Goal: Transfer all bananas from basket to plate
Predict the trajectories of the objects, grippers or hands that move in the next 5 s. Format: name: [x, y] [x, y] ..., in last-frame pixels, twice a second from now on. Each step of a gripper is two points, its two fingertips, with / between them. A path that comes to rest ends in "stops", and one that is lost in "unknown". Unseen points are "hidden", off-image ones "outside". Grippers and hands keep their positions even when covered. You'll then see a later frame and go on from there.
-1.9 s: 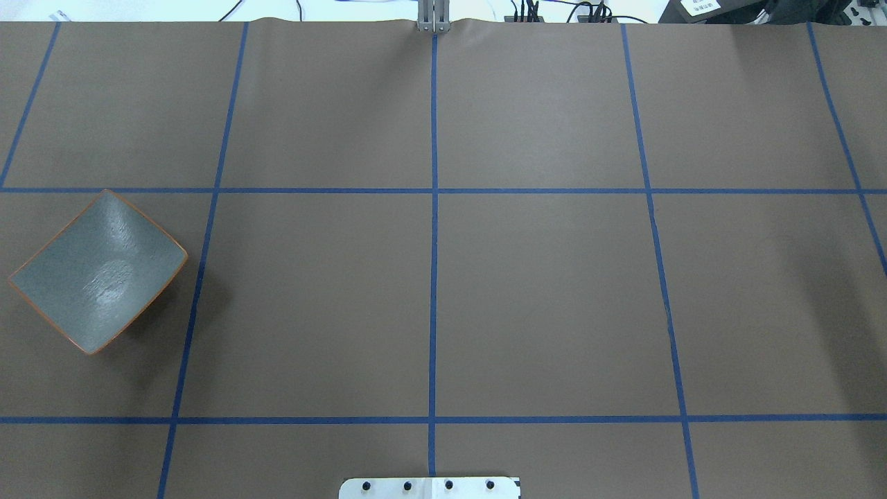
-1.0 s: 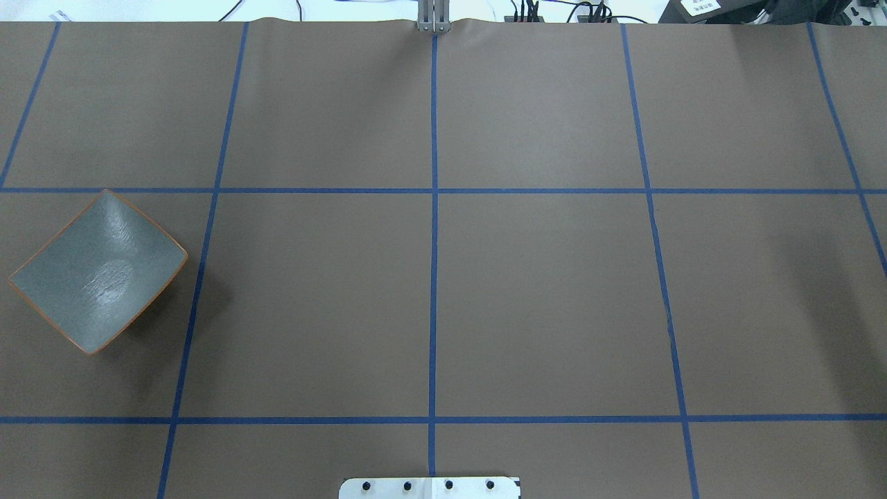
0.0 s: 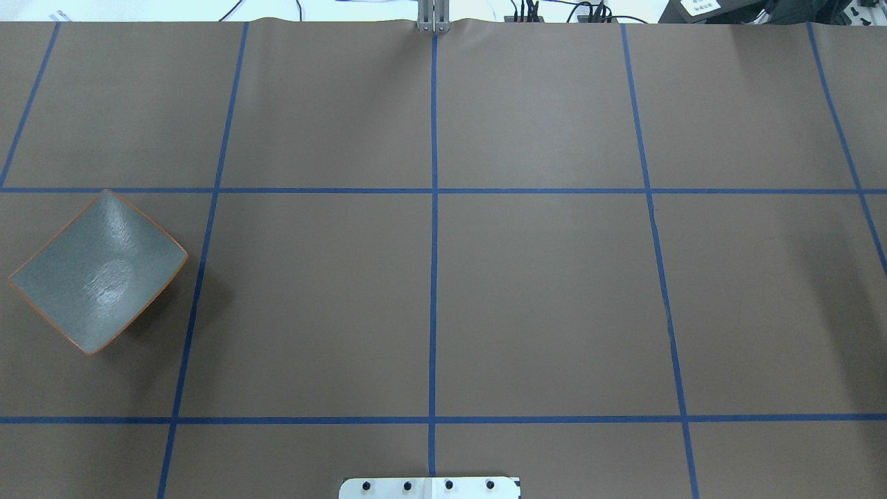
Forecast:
robot's left gripper: outside outside outside outside outside outside outside outside outside [29, 82]/[68, 104] [229, 90]/[272, 90]
robot's right gripper: outside outside outside outside outside outside outside outside [830, 57]/[854, 62] [727, 27]/[748, 41] [624, 27]/[642, 47]

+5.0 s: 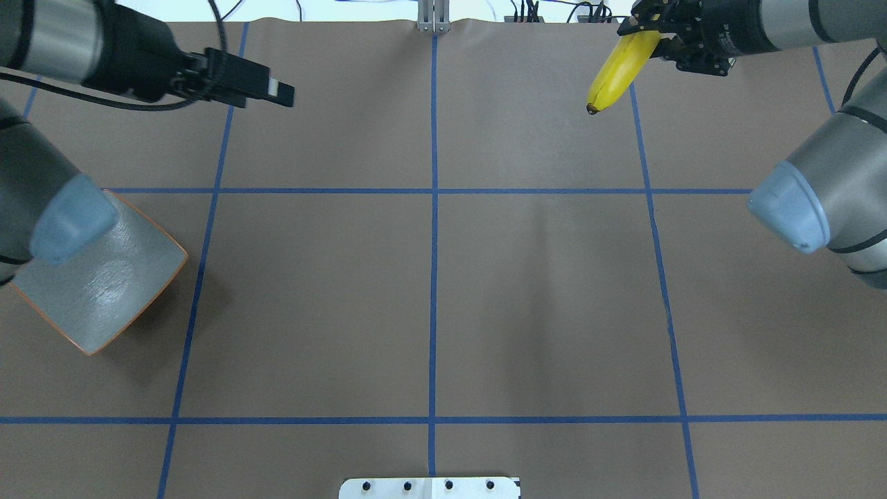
yellow banana: [625, 61] [556, 100] [490, 138] [464, 156] [440, 175] [434, 186] [434, 187] [410, 190] [291, 213] [159, 222] [115, 233]
robot's left gripper: [248, 98]/[292, 98] [355, 153]/[402, 157] [393, 185]/[441, 189] [409, 198]/[456, 204] [423, 206]/[464, 212] [441, 212]/[464, 216] [442, 214]/[464, 218] [420, 219]/[441, 223] [299, 236]/[317, 238] [173, 244]/[192, 244] [122, 255]/[142, 257]
robot's right gripper: [617, 30]/[635, 51] [534, 84]/[554, 103] [473, 117]/[496, 134] [442, 136]/[466, 152] [425, 156]/[450, 171] [414, 165]/[440, 180] [412, 143]/[458, 170] [468, 95]/[521, 129] [582, 83]/[628, 104] [700, 120]/[749, 123] [819, 151]/[871, 138]

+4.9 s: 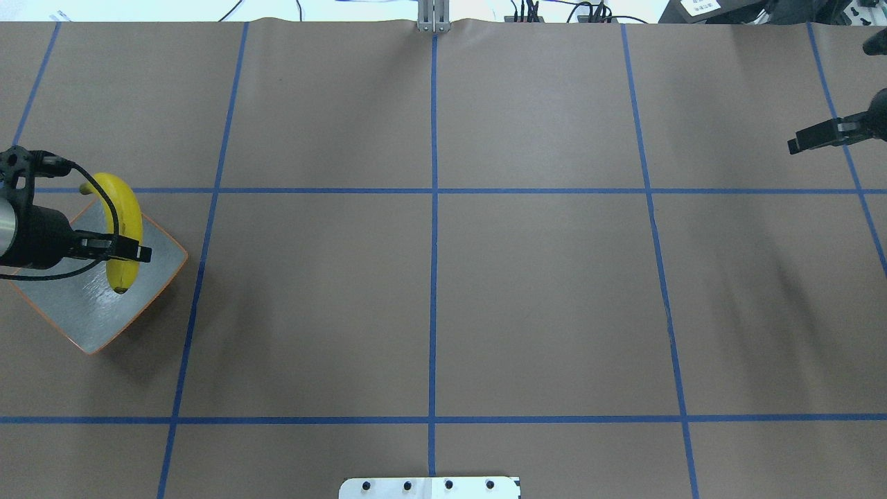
yellow banana: [121, 231] [91, 243] [97, 259] [105, 266] stops
robot's left gripper: [128, 254]/[148, 255] [91, 268]/[111, 272] [53, 258]/[90, 272] [20, 207]/[63, 222] [22, 197]/[64, 212] [22, 196]/[64, 211] [22, 196]/[64, 211] [22, 194]/[64, 210] [21, 194]/[63, 210] [21, 195]/[63, 211] [29, 189]/[71, 204]
robot's right gripper: [798, 147]/[849, 136] outside outside outside outside outside outside outside outside outside outside

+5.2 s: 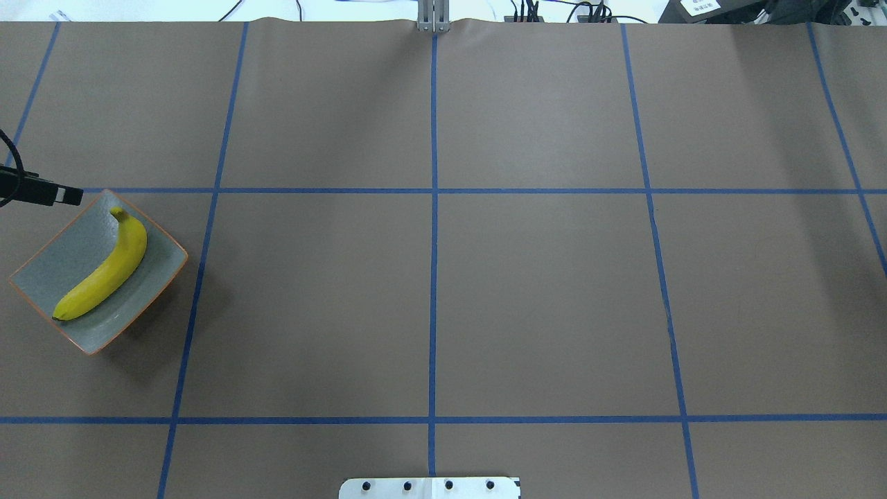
yellow banana: hidden hidden [836, 69] [688, 82] [597, 110] [491, 162] [446, 190] [435, 201] [432, 203] [428, 206] [336, 204]
robot's left gripper: [39, 180]/[80, 196] [119, 155]/[158, 170] [233, 153]/[274, 155] [315, 175]/[357, 176] [373, 197]/[419, 203] [396, 215]/[443, 224] [401, 224]/[449, 234] [410, 218]/[450, 225] [426, 220]/[447, 224] [420, 225]/[441, 227] [332, 227]/[350, 226]
robot's right gripper: outside outside [815, 24]/[837, 36] [667, 33]/[685, 52] [549, 80]/[570, 99] [475, 115]/[498, 133] [430, 143]/[455, 160] [422, 152]/[448, 169] [419, 152]/[445, 168] [425, 106]/[479, 145] [522, 78]/[573, 115]

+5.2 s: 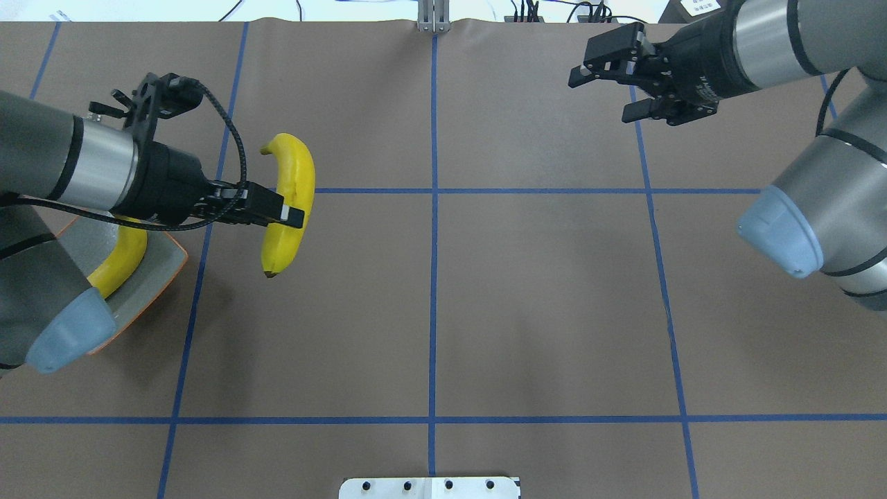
yellow banana: [111, 269] [111, 269] [111, 269] [119, 272] [128, 277] [122, 283] stops
yellow banana: [290, 202] [198, 212] [128, 225] [113, 240] [111, 256] [96, 260] stops
robot's left gripper: [285, 221]/[302, 220] [187, 231]/[201, 240] [108, 247]/[121, 264] [83, 271]/[95, 289] [100, 294]/[111, 312] [98, 285]/[121, 326] [101, 243]/[125, 287] [110, 228]/[135, 270] stops
robot's right gripper: [573, 81]/[622, 112] [680, 104]/[728, 118] [787, 126]/[836, 125] [857, 126]/outside [871, 125]/outside [878, 123]/outside outside outside outside outside outside

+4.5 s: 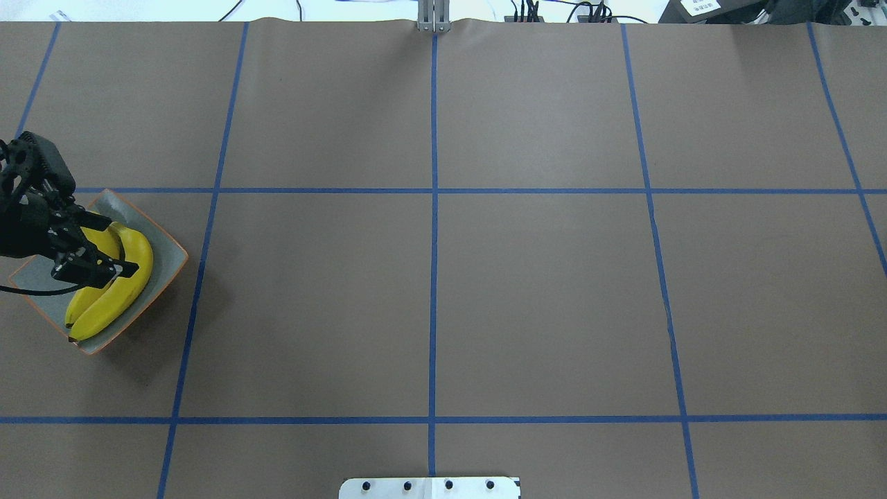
bright yellow banana: hidden hidden hidden hidden hidden hidden hidden hidden hidden [790, 60] [660, 71]
robot's left gripper: [110, 226]/[135, 268] [110, 226]/[135, 269] [109, 226]/[134, 269] [108, 226]/[133, 269] [108, 226]/[133, 269] [109, 226]/[134, 269] [110, 226]/[135, 269] [121, 221]/[149, 261] [199, 184]/[235, 208] [322, 180]/[366, 188] [385, 144]/[438, 129]
robot's right gripper: outside outside outside outside outside outside outside outside outside [782, 76]/[804, 78] [655, 89]/[678, 93]

